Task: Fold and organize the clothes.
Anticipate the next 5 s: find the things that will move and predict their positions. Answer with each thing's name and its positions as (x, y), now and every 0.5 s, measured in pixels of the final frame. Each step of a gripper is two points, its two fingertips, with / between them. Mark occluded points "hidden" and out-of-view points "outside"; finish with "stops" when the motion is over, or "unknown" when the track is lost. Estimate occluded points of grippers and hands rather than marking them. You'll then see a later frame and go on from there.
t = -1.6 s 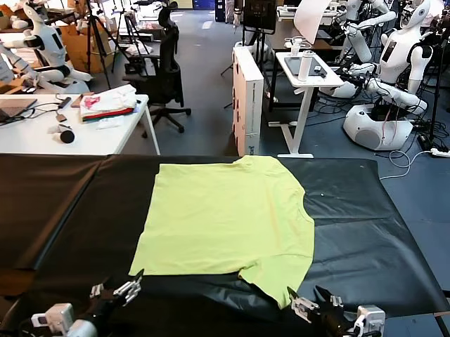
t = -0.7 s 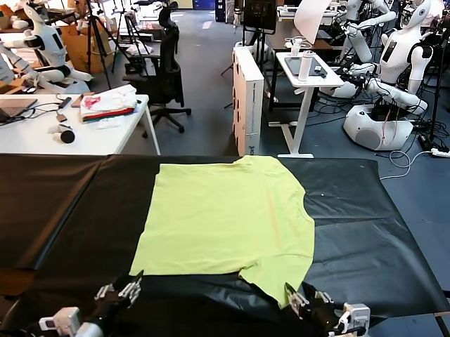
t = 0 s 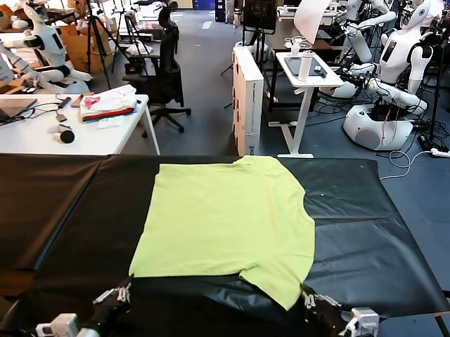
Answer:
lime green t-shirt: (229, 223) (227, 227) (226, 231) (225, 215) (225, 212) stops
robot's left gripper: (130, 275)/(133, 274) (116, 278)/(118, 278) (130, 247)/(132, 246) (136, 220)/(138, 219) (136, 215)/(138, 214) (134, 220)/(140, 219) (118, 234)/(144, 229) (122, 244)/(148, 239) (135, 243)/(138, 243) (128, 244)/(144, 240) (133, 247)/(148, 243)
robot's right gripper: (307, 290)/(305, 290) (305, 280)/(302, 280) (303, 237)/(300, 237) (299, 217)/(297, 216) (295, 212)/(293, 212) (300, 212)/(283, 213) (319, 233)/(292, 240) (318, 243)/(294, 249) (308, 246)/(305, 247) stops

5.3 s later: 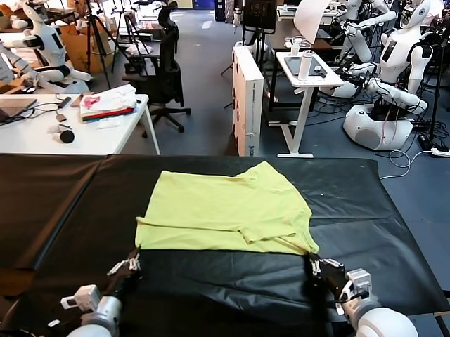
lime green t-shirt: (226, 212) (222, 229) (217, 239) (217, 239) (217, 239) (217, 239) (217, 239) (217, 239) (217, 239) (216, 239) (215, 242)
robot's left gripper: (139, 246)/(141, 246) (125, 270)/(128, 270) (109, 284)/(121, 283) (83, 275)/(117, 269) (121, 221)/(146, 215) (129, 196)/(151, 191) (135, 191)/(156, 186) (143, 192)/(156, 189) (150, 191)/(153, 191) (144, 192)/(148, 191) (141, 199)/(145, 199)
robot's right gripper: (310, 252)/(308, 252) (315, 268)/(313, 269) (319, 271)/(301, 278) (322, 230)/(294, 237) (300, 189)/(276, 193) (286, 181)/(264, 185) (283, 185)/(261, 189) (275, 188)/(266, 189) (272, 189)/(270, 189) (276, 180)/(274, 180) (283, 186)/(281, 187)

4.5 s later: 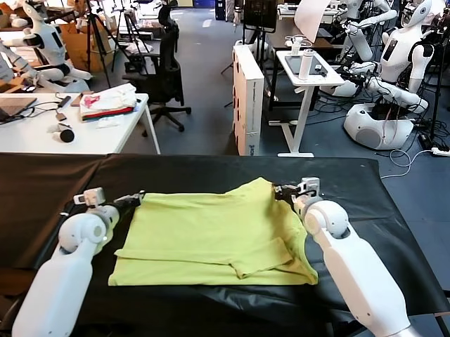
lime green t-shirt: (216, 239) (215, 242) (213, 246) (212, 250) (212, 253) stops
robot's left gripper: (144, 192)/(148, 191) (141, 199)/(145, 199) (135, 205)/(138, 204) (125, 214)/(129, 213) (121, 224)/(125, 223) (116, 241)/(120, 240) (109, 257)/(123, 254) (101, 238)/(128, 231) (122, 228)/(146, 223) (124, 229)/(147, 223) (138, 227)/(140, 227)
robot's right gripper: (276, 180)/(274, 180) (283, 186)/(281, 187) (289, 206)/(286, 206) (290, 216)/(287, 216) (292, 230)/(290, 230) (290, 244)/(287, 245) (292, 239)/(280, 244) (307, 213)/(281, 219) (308, 217)/(283, 219) (302, 220)/(284, 221) (295, 219)/(293, 219)

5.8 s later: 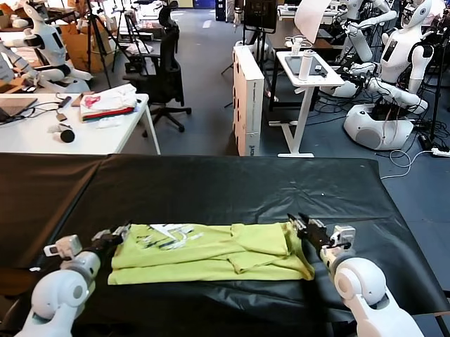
lime green t-shirt: (210, 253) (210, 253) (210, 253) (211, 253) (211, 252) (212, 252) (212, 251) (208, 251) (200, 250) (196, 249) (209, 249)
robot's left gripper: (121, 222)/(135, 219) (110, 235)/(131, 228) (110, 244)/(130, 240) (110, 255)/(131, 249) (119, 257)/(139, 252) (126, 257)/(144, 251) (130, 256)/(144, 252) (126, 251)/(129, 250) (93, 245)/(96, 245) (163, 234)/(166, 234) (213, 237)/(216, 237)
robot's right gripper: (303, 207)/(285, 208) (323, 189)/(296, 197) (347, 206)/(317, 214) (348, 208)/(318, 216) (345, 208)/(315, 216) (341, 208)/(312, 217) (338, 209)/(309, 217) (336, 208)/(307, 216) (332, 210)/(303, 217) (347, 216)/(317, 220) (347, 222)/(317, 226)

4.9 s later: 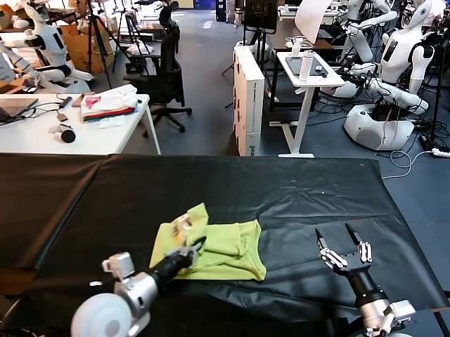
lime green t-shirt: (207, 249) (215, 249) stops
robot's left gripper: (204, 237)/(207, 237) (236, 239)/(238, 239) (243, 241)/(245, 241) (250, 255)/(272, 251) (229, 231)/(253, 229) (183, 223)/(208, 223) (172, 224)/(198, 225) (162, 227)/(187, 227) (167, 239)/(190, 235) (168, 243)/(189, 237) (179, 239)/(182, 238)
robot's right gripper: (347, 221)/(316, 226) (347, 223)/(317, 227) (343, 224)/(313, 228) (332, 223)/(303, 229) (296, 225)/(270, 240) (270, 222)/(247, 239) (290, 216)/(266, 230) (320, 216)/(291, 225) (327, 223)/(297, 231) (324, 224)/(295, 231) (322, 224)/(294, 232)

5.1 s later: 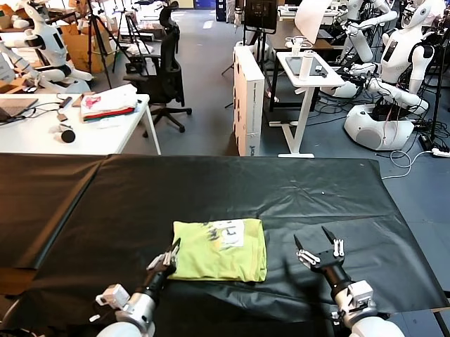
lime green t-shirt: (218, 251) (186, 248) (110, 236) (135, 224) (166, 229) (196, 233) (216, 235) (220, 232) (224, 230) stops
robot's left gripper: (179, 239)/(182, 238) (154, 234)/(157, 233) (82, 216)/(85, 215) (130, 204)/(133, 203) (227, 213)/(233, 211) (208, 210)/(231, 207) (170, 209)/(194, 205) (153, 216)/(177, 210) (149, 218)/(174, 213) (127, 227)/(158, 228) (99, 275)/(133, 277)
robot's right gripper: (322, 224)/(293, 232) (320, 224)/(291, 232) (315, 224)/(287, 232) (318, 230)/(289, 237) (304, 229)/(276, 237) (282, 219)/(257, 224) (263, 213)/(241, 217) (259, 209)/(257, 209) (280, 203)/(264, 206) (331, 205)/(301, 211) (365, 252)/(329, 255)

